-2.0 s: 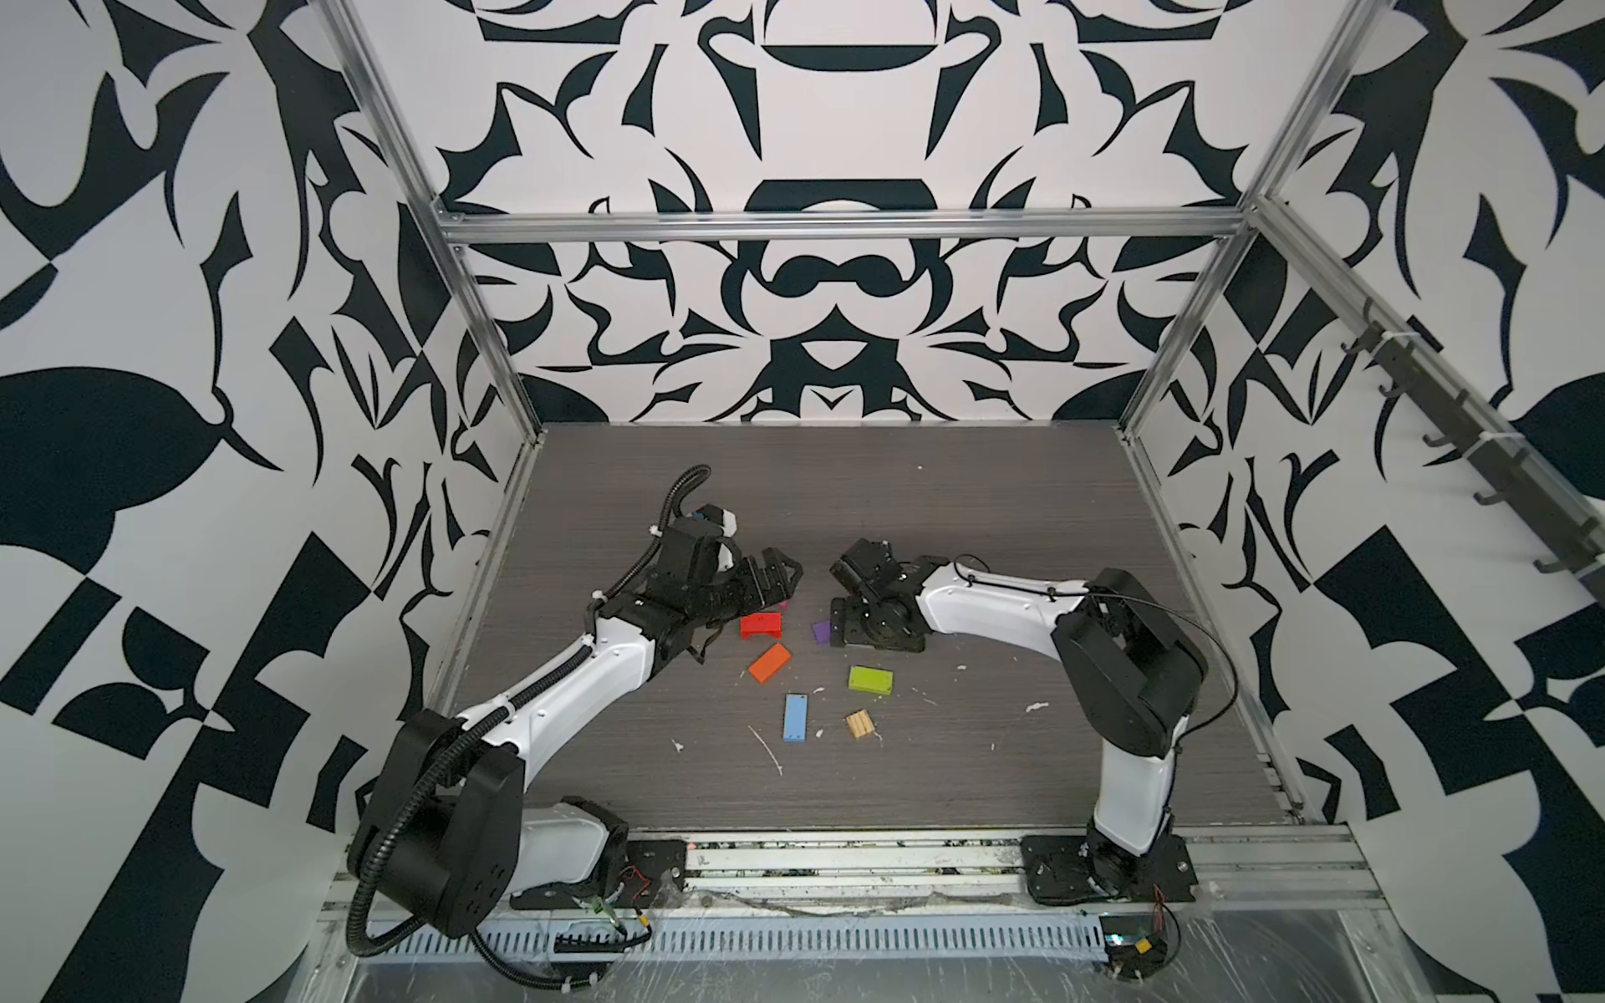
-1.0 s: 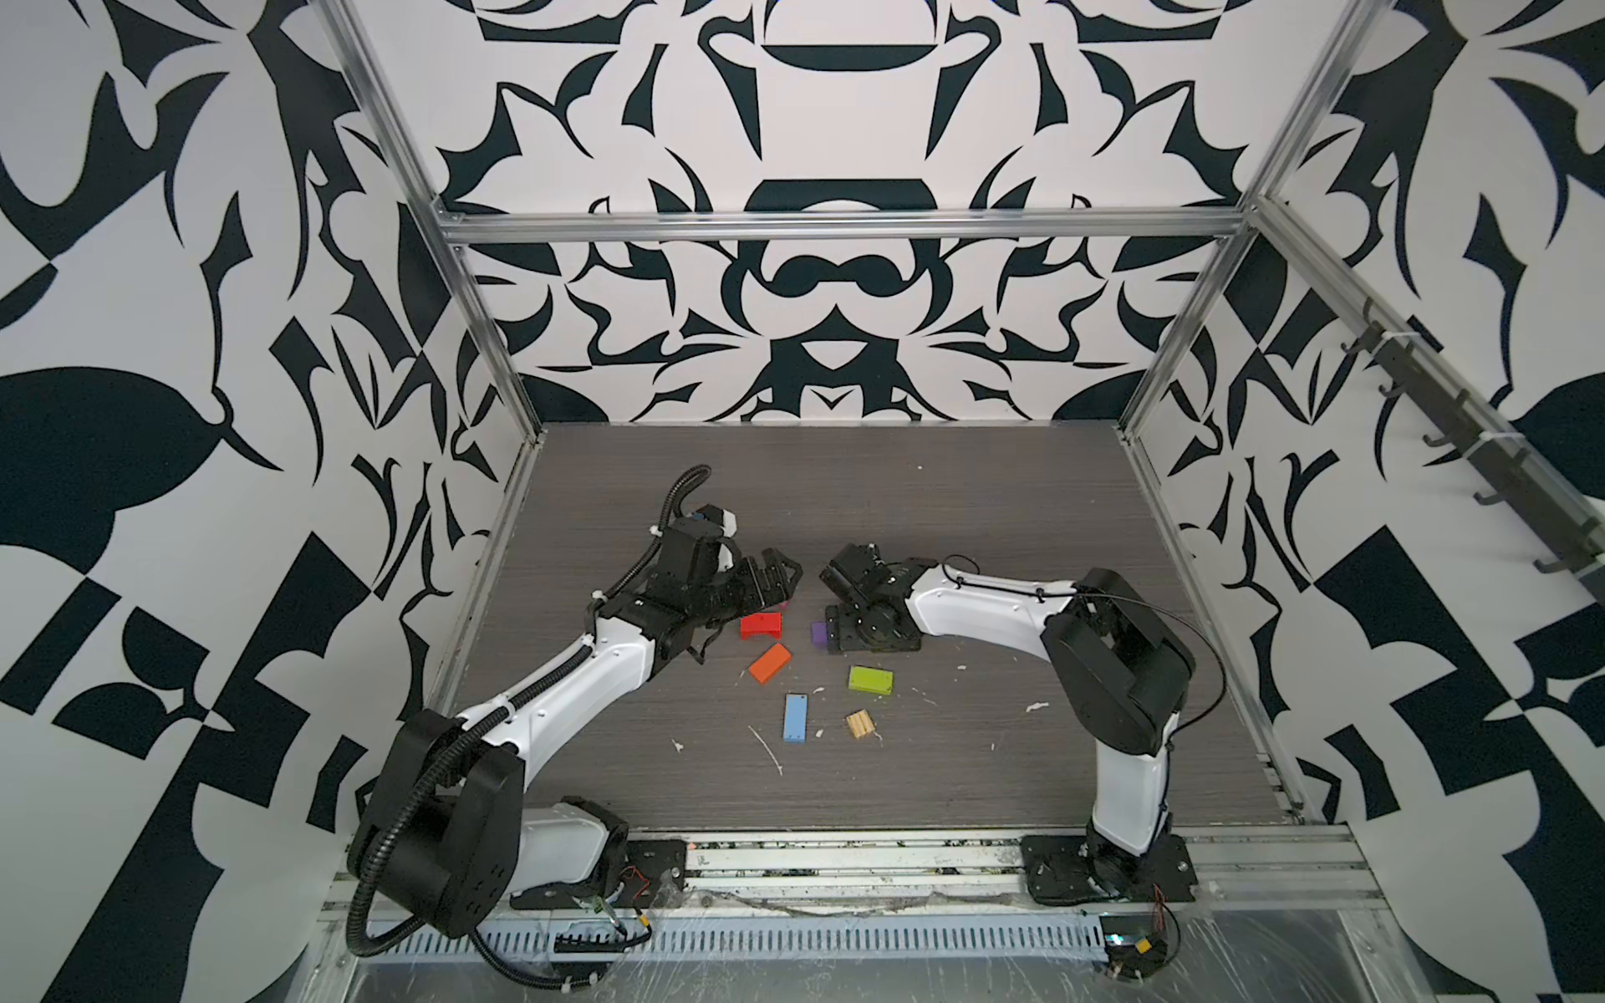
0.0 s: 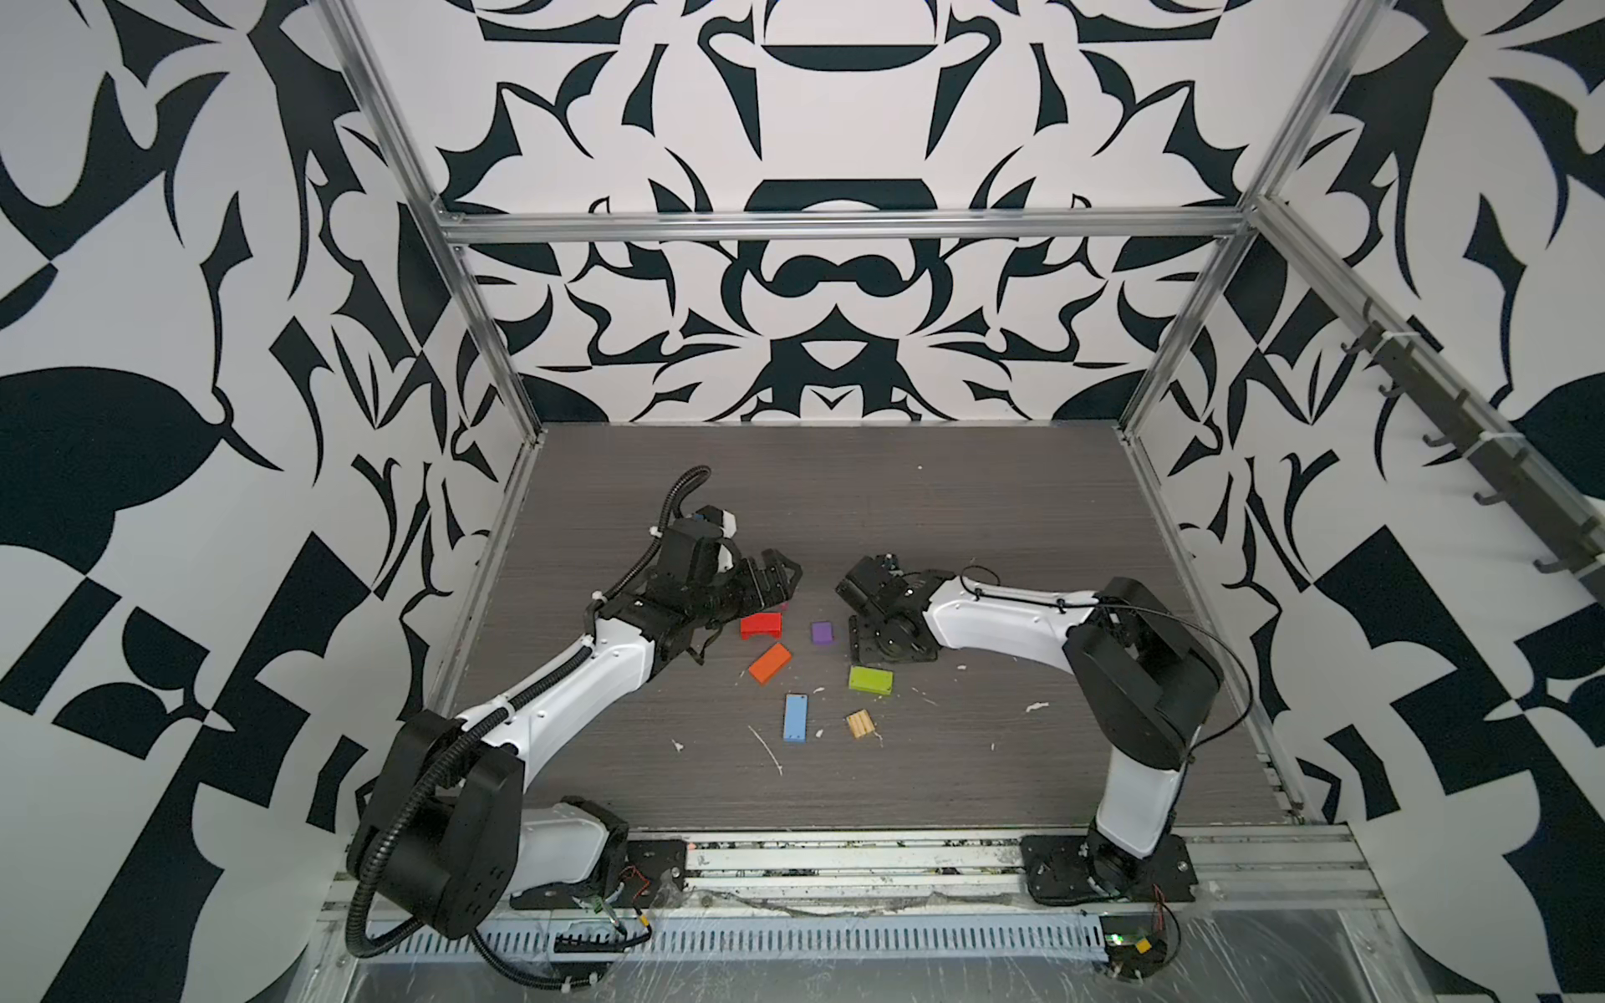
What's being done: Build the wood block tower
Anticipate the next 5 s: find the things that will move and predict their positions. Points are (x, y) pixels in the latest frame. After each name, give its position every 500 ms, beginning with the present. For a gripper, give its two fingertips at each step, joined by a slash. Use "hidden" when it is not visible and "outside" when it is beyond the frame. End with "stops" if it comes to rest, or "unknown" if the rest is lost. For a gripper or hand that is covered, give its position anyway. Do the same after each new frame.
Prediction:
robot's right gripper: (863, 648)/(908, 645) (887, 650)/(932, 645) (911, 651)/(955, 647) (912, 652)/(960, 646) (913, 654)/(967, 651) (917, 654)/(961, 652) (913, 646)/(956, 643) stops

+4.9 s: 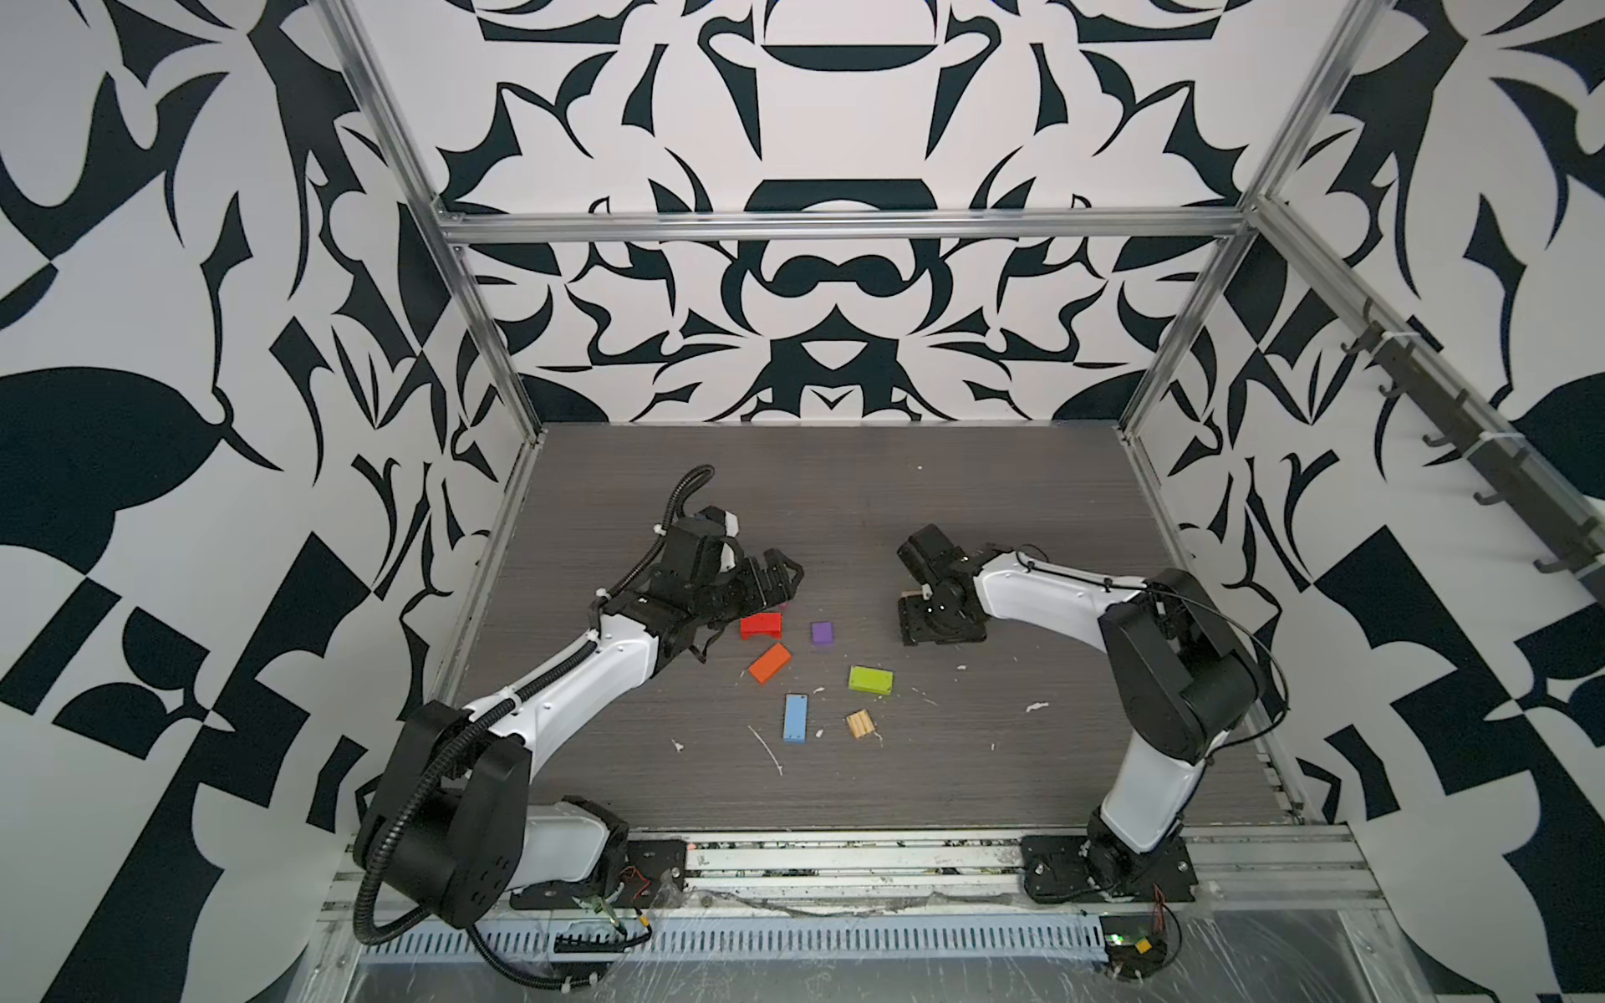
robot's right gripper: (912, 635)/(955, 632) (911, 632)/(955, 629) (908, 629)/(956, 627) (904, 628)/(958, 625) (902, 627)/(961, 624) (902, 602)/(965, 599) (869, 642)/(934, 636) (849, 661)/(913, 658) (820, 672)/(884, 665) (834, 667)/(898, 665) (838, 678)/(896, 681)

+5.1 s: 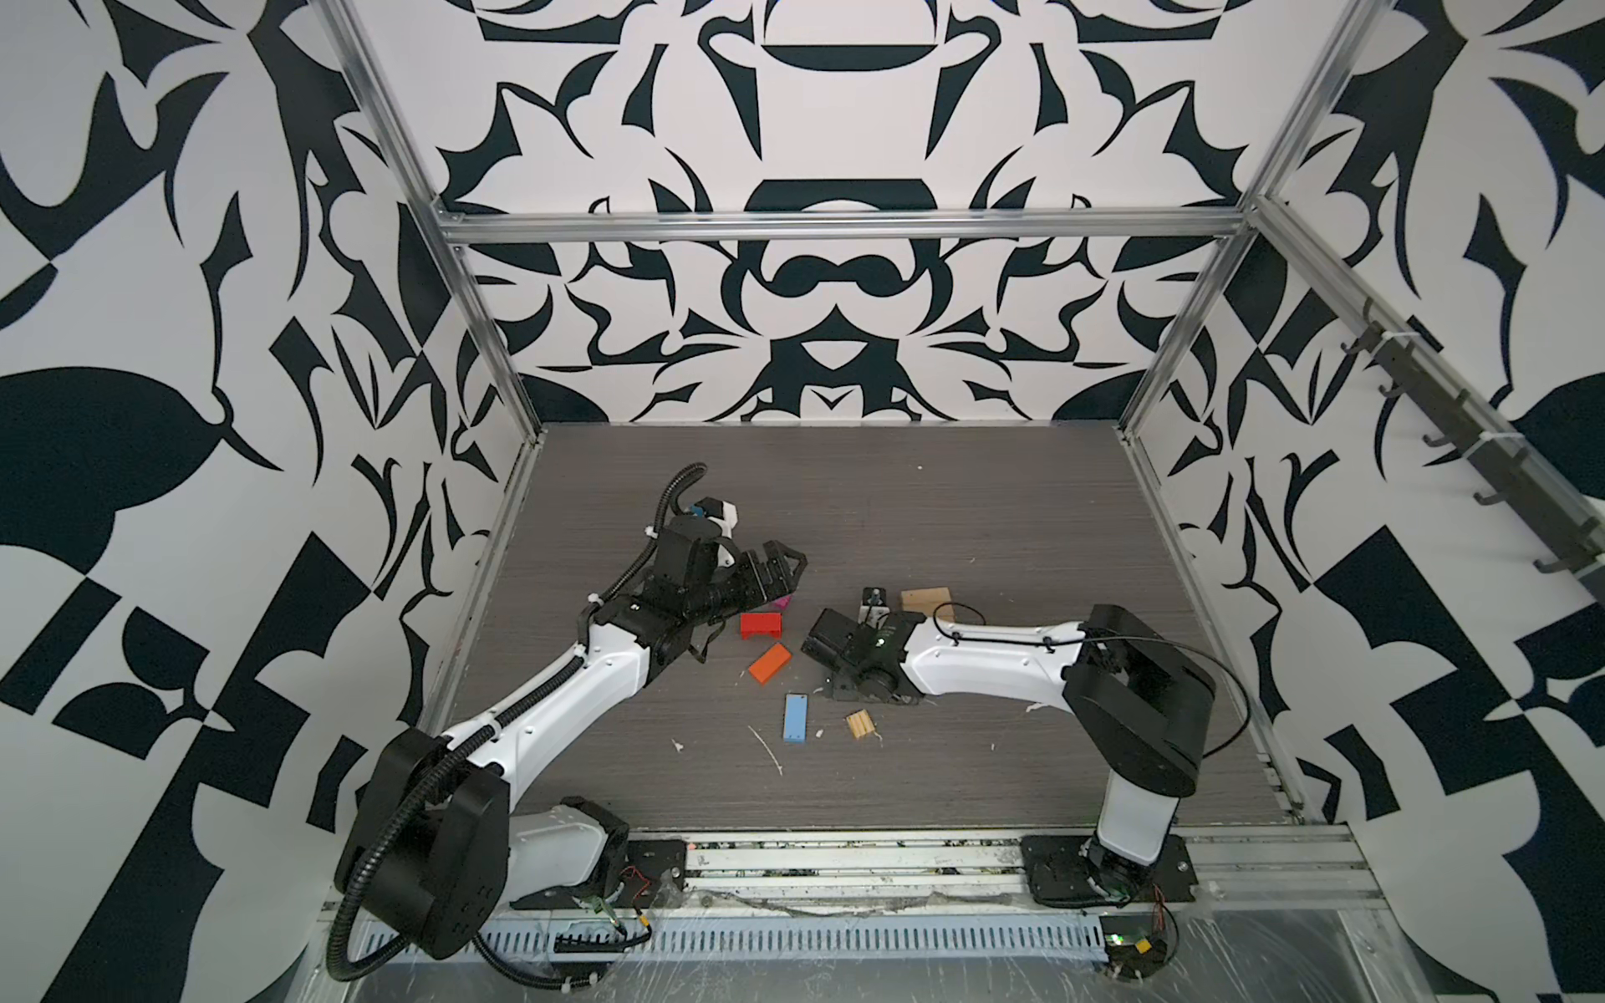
robot's left gripper: (757, 582)/(806, 560) (758, 587)/(807, 565) (757, 589)/(806, 568) (760, 579)/(809, 558) (762, 577)/(812, 556) (762, 576)/(812, 555) (762, 576)/(812, 555) (762, 576)/(812, 556) (759, 591)/(812, 575) (769, 596)/(823, 597) (809, 612)/(859, 638)
robot's right gripper: (839, 678)/(894, 682) (844, 681)/(889, 683) (863, 684)/(903, 682) (891, 669)/(928, 666) (907, 671)/(944, 664) (921, 663)/(957, 658) (924, 663)/(960, 659) (922, 667)/(958, 660) (916, 673)/(950, 664) (911, 681)/(951, 669) (903, 667)/(959, 656)

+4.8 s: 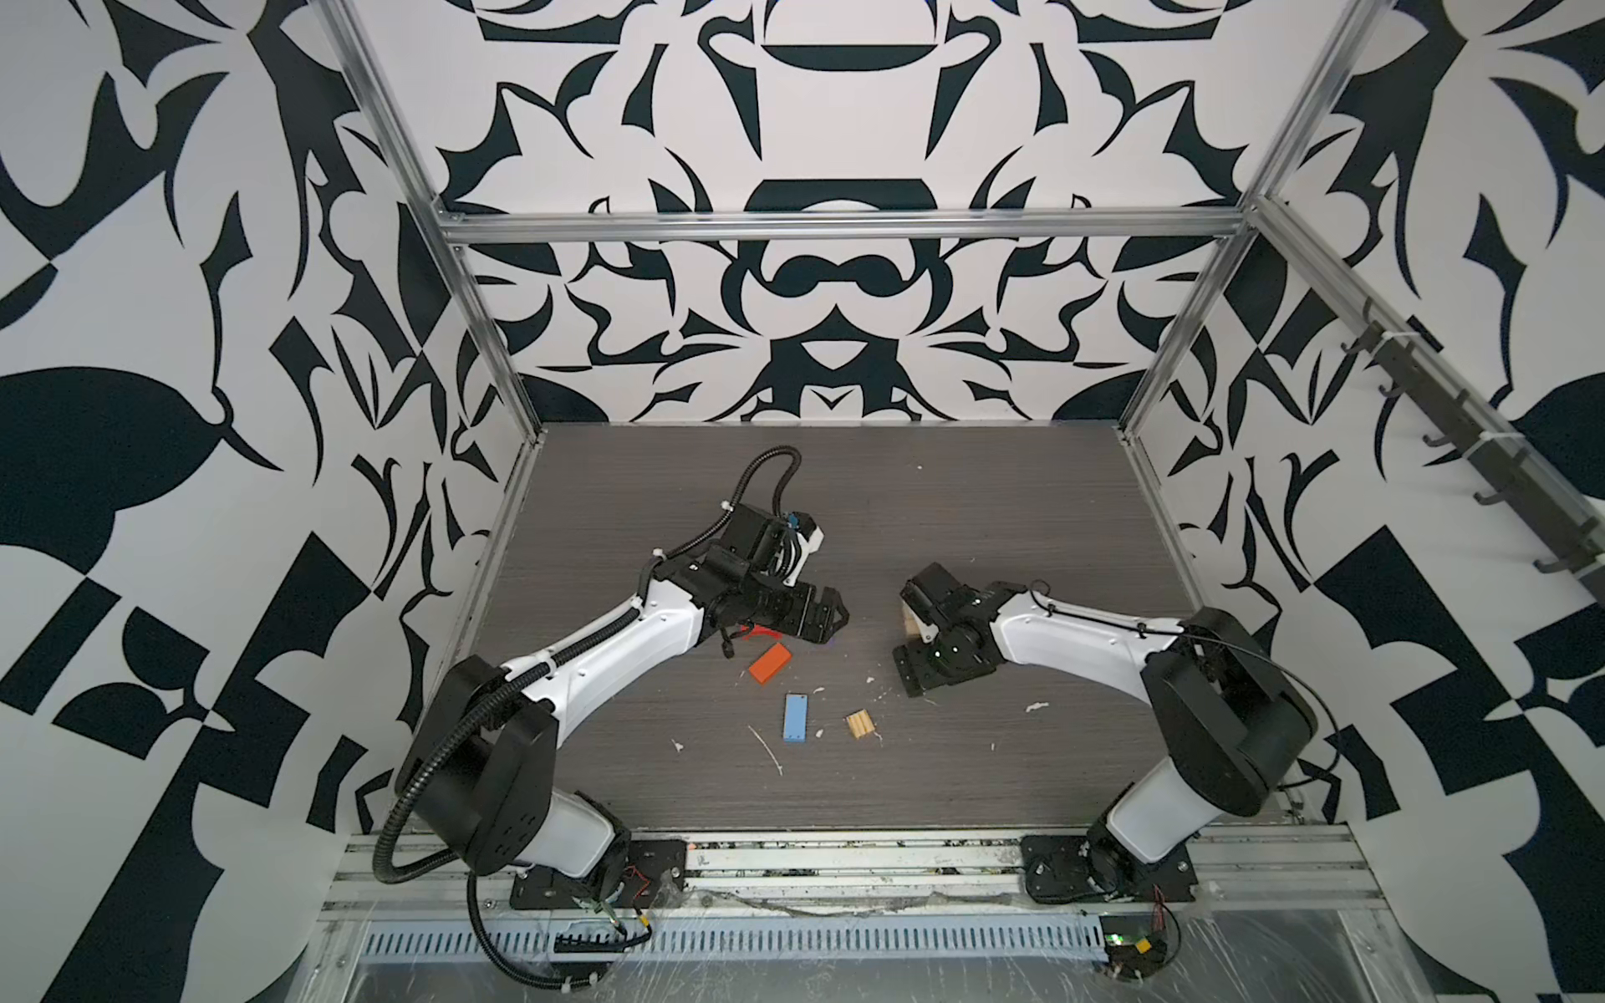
robot's left gripper: (795, 604)/(847, 620) (838, 624)/(883, 661) (895, 641)/(929, 678) (929, 647)/(959, 683) (922, 660)/(949, 693) (919, 664)/(943, 695) (920, 665)/(939, 687) (924, 666)/(941, 680) (928, 631)/(948, 635) (928, 608)/(948, 604) (911, 614)/(930, 607)
robot's right gripper: (904, 682)/(954, 667) (934, 644)/(991, 646) (966, 624)/(1023, 640) (985, 623)/(1040, 644) (1002, 625)/(1056, 648) (1001, 625)/(1056, 648) (1001, 625)/(1055, 648) (999, 628)/(1051, 651) (987, 636)/(1037, 658) stops

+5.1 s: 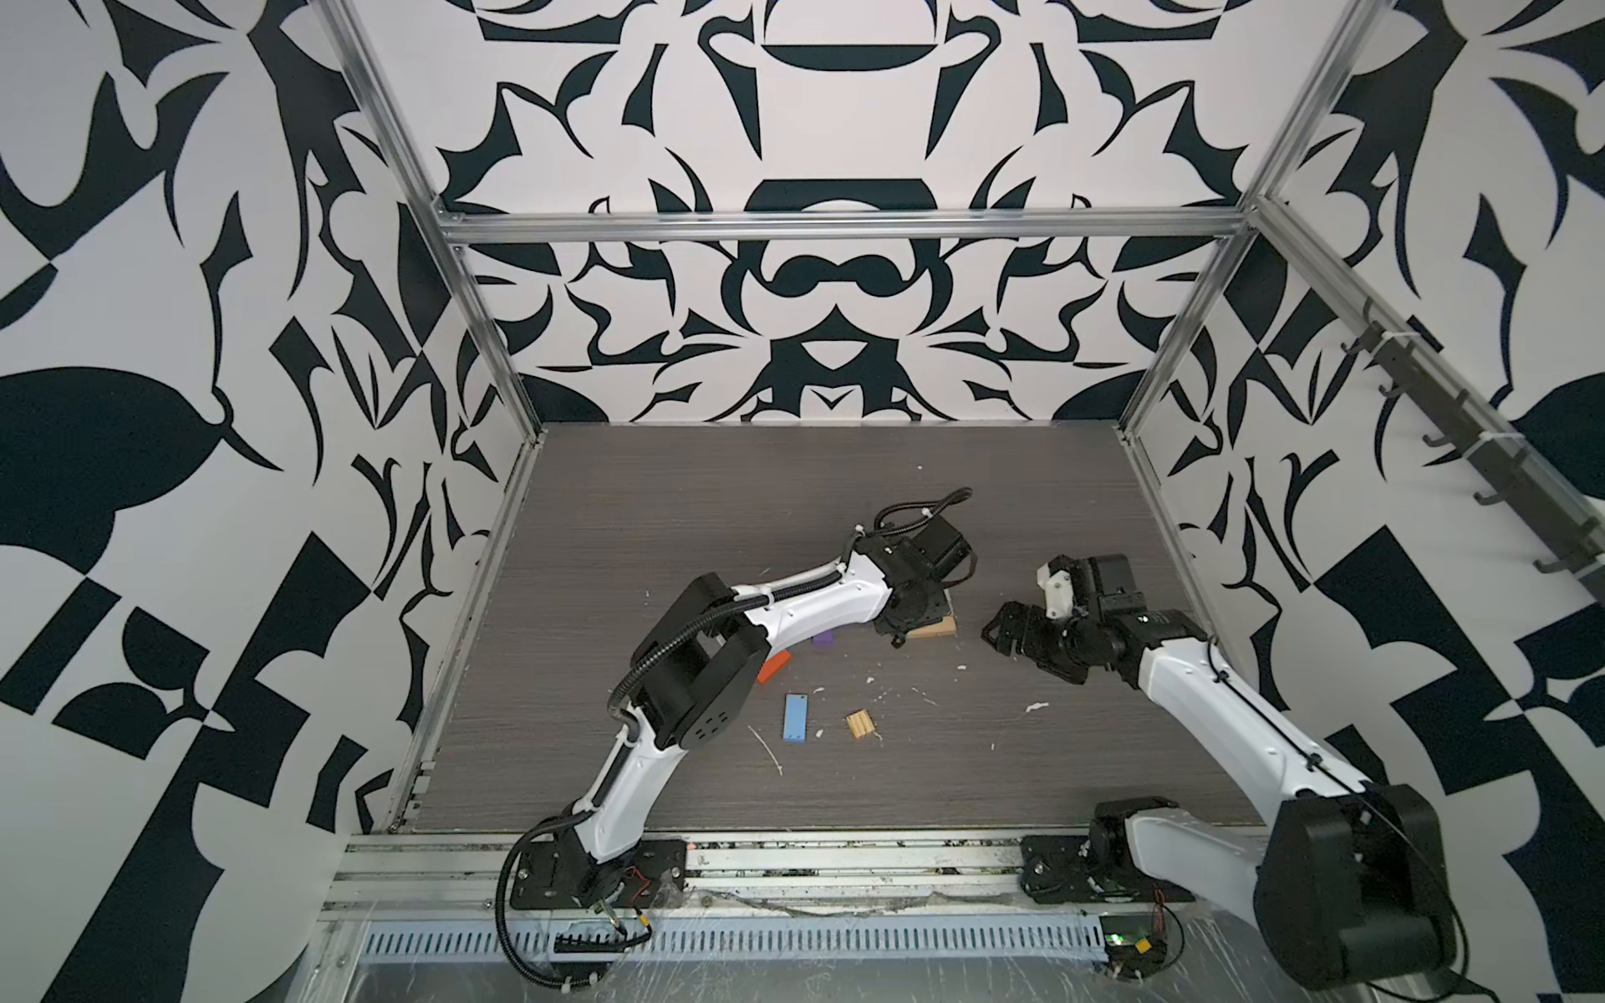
robot's left gripper: (907, 616)/(927, 610) (911, 610)/(931, 604) (916, 611)/(935, 606) (914, 615)/(934, 609) (914, 616)/(933, 611) (914, 616)/(933, 611) (914, 616)/(933, 611) (911, 617)/(938, 611) (910, 617)/(941, 609) (911, 611)/(943, 605) (917, 575)/(952, 571)

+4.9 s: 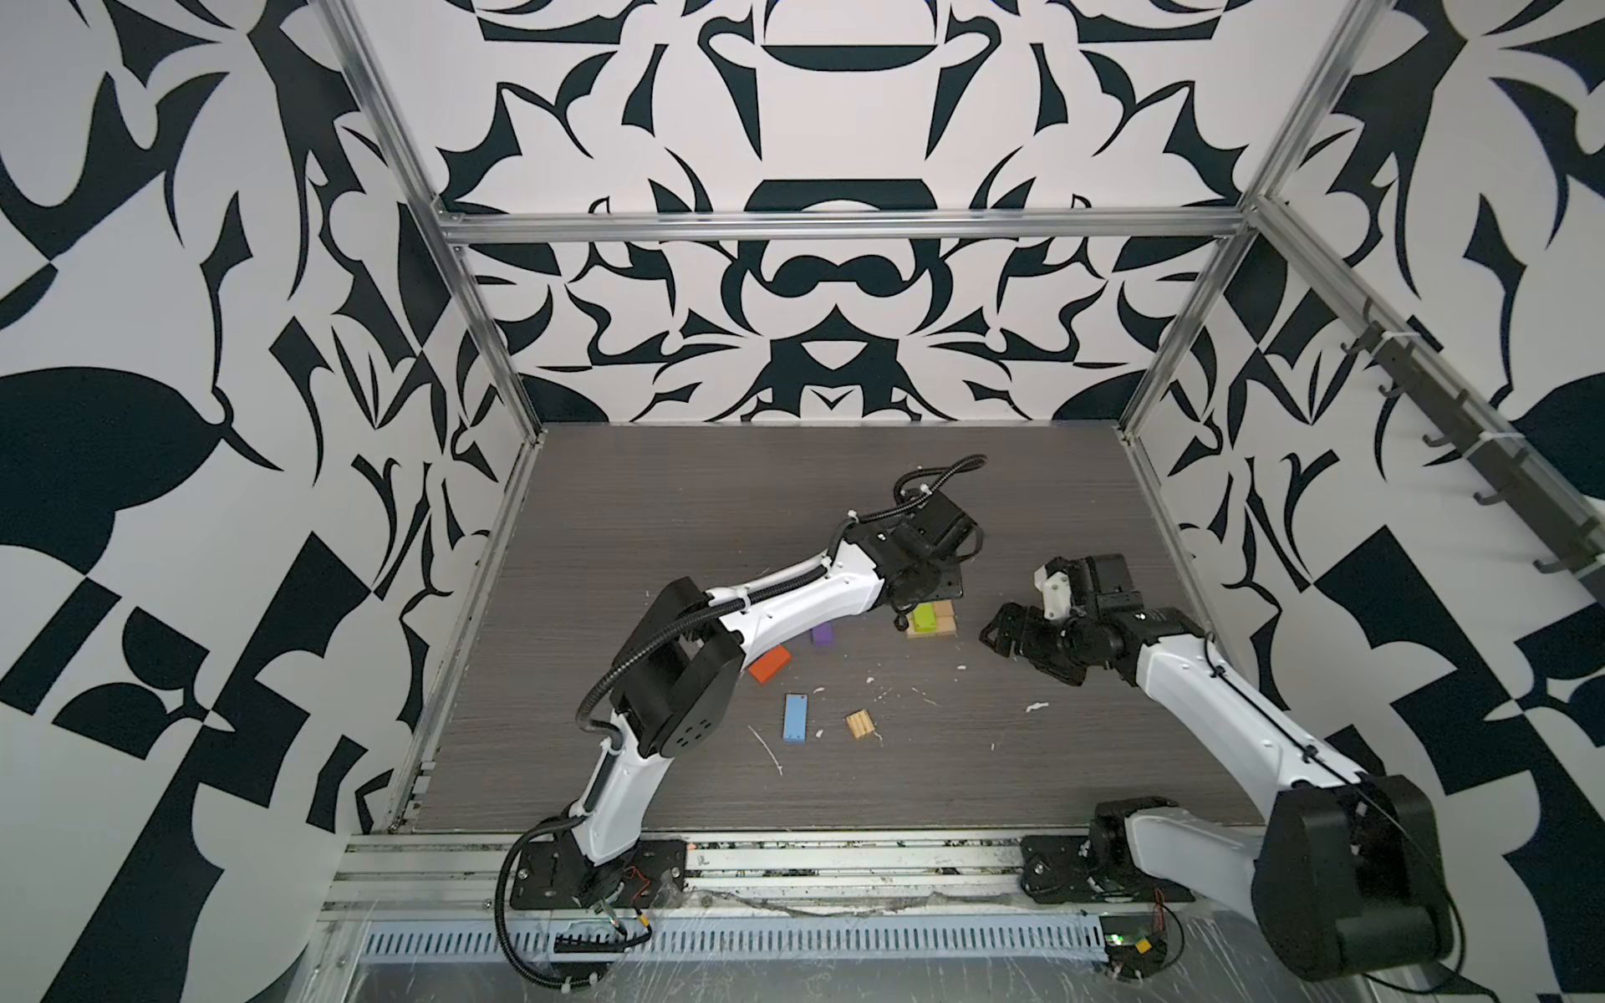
blue block: (795, 717) (795, 717) (795, 717) (795, 717) hidden hidden hidden hidden hidden (920, 599) (933, 602)
robot's left gripper: (919, 583)/(953, 578) (862, 582)/(894, 577) (772, 578)/(827, 565) (705, 579)/(764, 553) (694, 588)/(752, 559) (698, 590)/(756, 562) (703, 594)/(760, 565) (714, 591)/(770, 562) (742, 595)/(794, 568) (795, 602)/(846, 581) (844, 601)/(894, 583)
robot's right gripper: (982, 636)/(1028, 658) (939, 635)/(984, 645) (843, 668)/(893, 666) (781, 697)/(828, 693) (767, 720)/(810, 715) (777, 719)/(810, 712) (797, 716)/(819, 711) (810, 695)/(827, 690) (880, 634)/(896, 633) (917, 607)/(931, 607) (941, 603)/(955, 604)

